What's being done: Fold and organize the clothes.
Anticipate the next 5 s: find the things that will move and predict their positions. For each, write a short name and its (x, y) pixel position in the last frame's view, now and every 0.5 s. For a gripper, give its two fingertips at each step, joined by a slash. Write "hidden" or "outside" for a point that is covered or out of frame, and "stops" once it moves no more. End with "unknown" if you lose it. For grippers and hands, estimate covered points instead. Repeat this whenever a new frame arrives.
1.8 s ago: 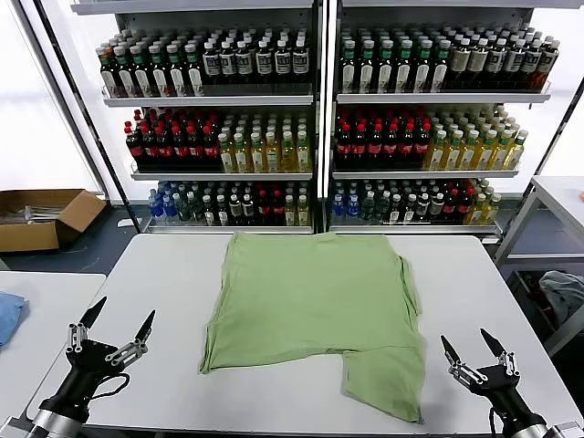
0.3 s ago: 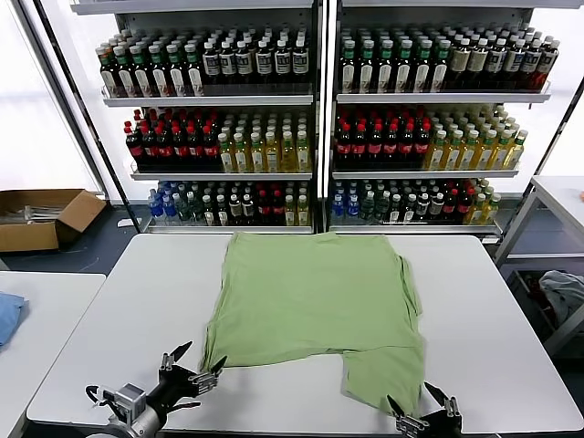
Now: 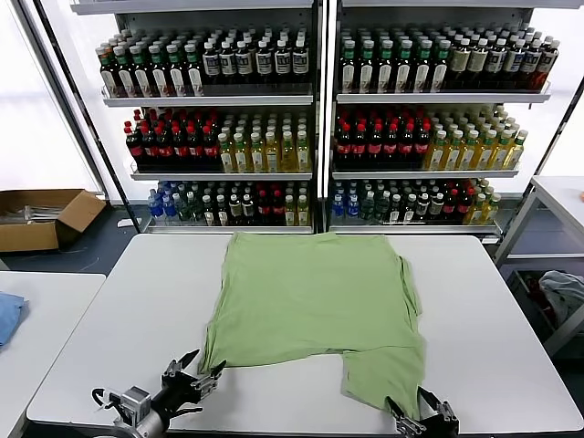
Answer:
light green polo shirt: (317, 308) (317, 309) (316, 311) (314, 318) (311, 320) (310, 303) (308, 296) (308, 296) (308, 296) (307, 296) (305, 303)
robot's left gripper: (201, 356)/(224, 365) (213, 365)/(216, 367) (213, 366)/(215, 366) (204, 366)/(207, 366) (195, 363)/(197, 364) (201, 336)/(203, 337) (202, 308)/(209, 311) (189, 310)/(214, 319) (188, 327)/(219, 336) (195, 333)/(216, 339) (203, 340)/(206, 341)
robot's right gripper: (413, 393)/(391, 400) (401, 399)/(398, 401) (400, 401)/(397, 402) (413, 406)/(410, 407) (403, 357)/(401, 358) (395, 296)/(393, 296) (392, 285)/(384, 287) (416, 295)/(389, 300) (416, 331)/(389, 337) (406, 338)/(398, 340) (402, 343)/(400, 344)

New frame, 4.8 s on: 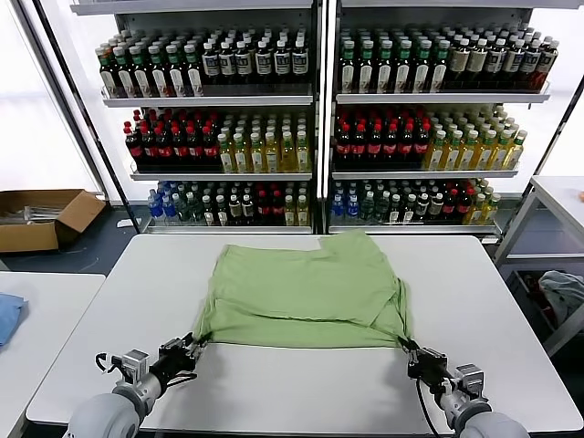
light green polo shirt: (306, 297) (302, 316) (299, 336) (298, 343) stops
robot's left gripper: (200, 337)/(209, 340) (199, 347)/(201, 348) (180, 385)/(182, 385) (157, 382)/(176, 388) (155, 340)/(190, 355) (182, 299)/(210, 309) (195, 274)/(221, 282) (196, 277)/(221, 284) (208, 290)/(220, 294) (215, 292)/(217, 293) (211, 281)/(212, 281)
robot's right gripper: (402, 341)/(400, 342) (405, 355)/(402, 356) (410, 386)/(407, 386) (422, 361)/(402, 367) (414, 292)/(383, 302) (388, 264)/(362, 272) (375, 261)/(350, 268) (368, 266)/(344, 273) (358, 273)/(347, 276) (355, 270)/(354, 270) (363, 259)/(361, 259)

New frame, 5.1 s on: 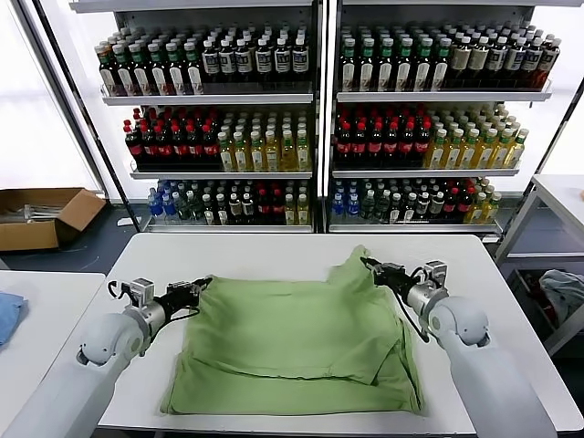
light green polo shirt: (297, 344) (297, 355) (298, 365) (298, 370) (298, 370) (298, 370) (284, 369) (194, 358) (148, 350) (160, 349) (173, 354)
robot's left gripper: (209, 279)/(211, 280) (203, 293)/(205, 293) (199, 333)/(201, 334) (173, 331)/(194, 340) (163, 351)/(201, 353) (171, 369)/(204, 366) (186, 366)/(195, 365) (86, 326)/(88, 325) (36, 282)/(39, 282) (139, 303)/(141, 303) (205, 331)/(212, 330)
robot's right gripper: (365, 261)/(363, 261) (382, 290)/(380, 291) (399, 333)/(394, 335) (464, 322)/(438, 324) (510, 323)/(472, 321) (518, 322)/(480, 319) (517, 320)/(478, 316) (510, 314)/(473, 310) (513, 311)/(476, 307) (499, 311)/(462, 309) (493, 315)/(457, 312)

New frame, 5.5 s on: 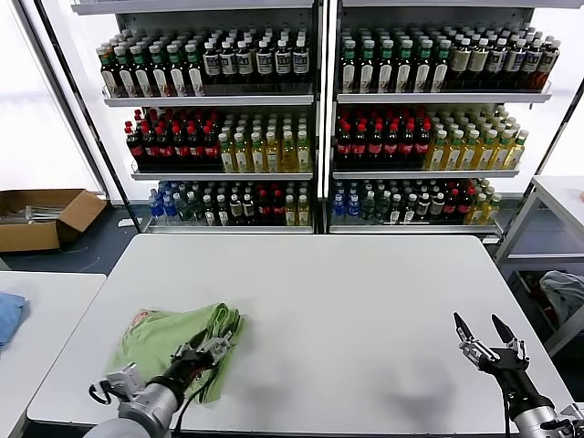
light green polo shirt: (175, 352) (175, 352) (184, 352) (192, 351) (188, 351) (118, 349) (53, 336) (87, 339) (174, 349) (225, 352) (232, 354)
robot's left gripper: (206, 331)/(232, 325) (130, 324)/(164, 317) (119, 339)/(153, 334) (141, 345)/(160, 341) (147, 344)/(150, 343) (82, 337)/(84, 336) outside (94, 306)/(97, 306) (253, 345)/(255, 346) (279, 334)/(293, 334) (237, 317)/(269, 314)
robot's right gripper: (490, 317)/(455, 314) (491, 318)/(455, 315) (500, 319)/(464, 315) (501, 321)/(465, 317) (504, 323)/(467, 319) (504, 323)/(468, 318) (501, 322)/(465, 317) (509, 321)/(472, 315) (500, 324)/(462, 320) (433, 323)/(400, 323) (345, 332)/(313, 341)

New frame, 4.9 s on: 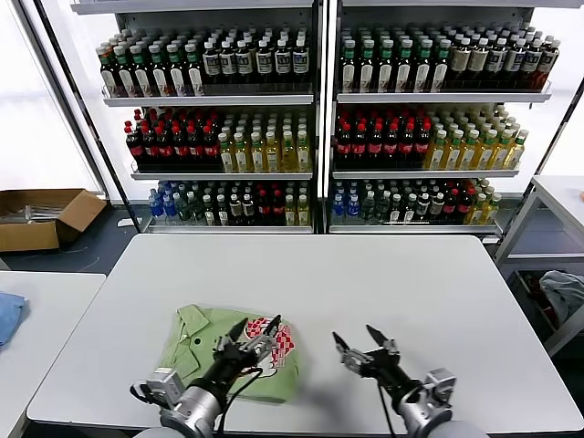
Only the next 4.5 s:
light green polo shirt: (232, 354) (230, 354) (225, 353) (254, 352) (300, 345) (320, 341) stops
robot's left gripper: (250, 321)/(280, 319) (189, 308)/(224, 299) (157, 310)/(192, 298) (153, 310)/(188, 297) (152, 311)/(187, 298) (149, 315)/(184, 301) (147, 320)/(183, 307) (146, 320)/(182, 307) (135, 316)/(172, 304) (126, 309)/(167, 303)
robot's right gripper: (362, 328)/(330, 335) (299, 348)/(268, 364) (274, 360)/(260, 370) (300, 358)/(297, 360) (357, 343)/(354, 345) (396, 315)/(376, 324) (367, 316)/(336, 327) (357, 323)/(325, 335) (410, 286)/(374, 293) (468, 294)/(429, 296)

